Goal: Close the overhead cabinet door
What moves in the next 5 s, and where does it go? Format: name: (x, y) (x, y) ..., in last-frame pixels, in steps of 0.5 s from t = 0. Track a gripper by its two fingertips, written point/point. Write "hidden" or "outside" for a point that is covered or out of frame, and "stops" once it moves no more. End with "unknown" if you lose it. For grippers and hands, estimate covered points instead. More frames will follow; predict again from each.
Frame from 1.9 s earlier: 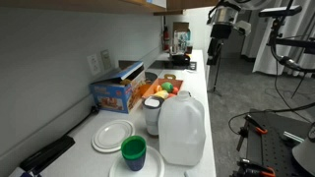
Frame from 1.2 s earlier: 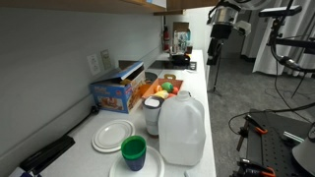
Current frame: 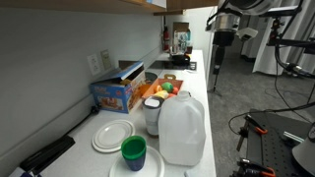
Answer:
black robot gripper: (215, 70)/(216, 75) (229, 67)/(239, 71) (242, 59)/(258, 62) (254, 49)/(276, 50) outside outside outside outside outside outside (240, 5)/(253, 4)

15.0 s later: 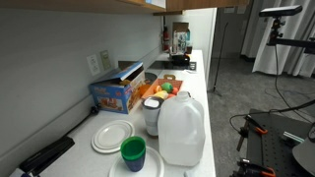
wooden cabinet door: (205, 4) (200, 4) (196, 3) (191, 3) (187, 3) (183, 3) (181, 4) (178, 4) (176, 4) (173, 4) (169, 5)

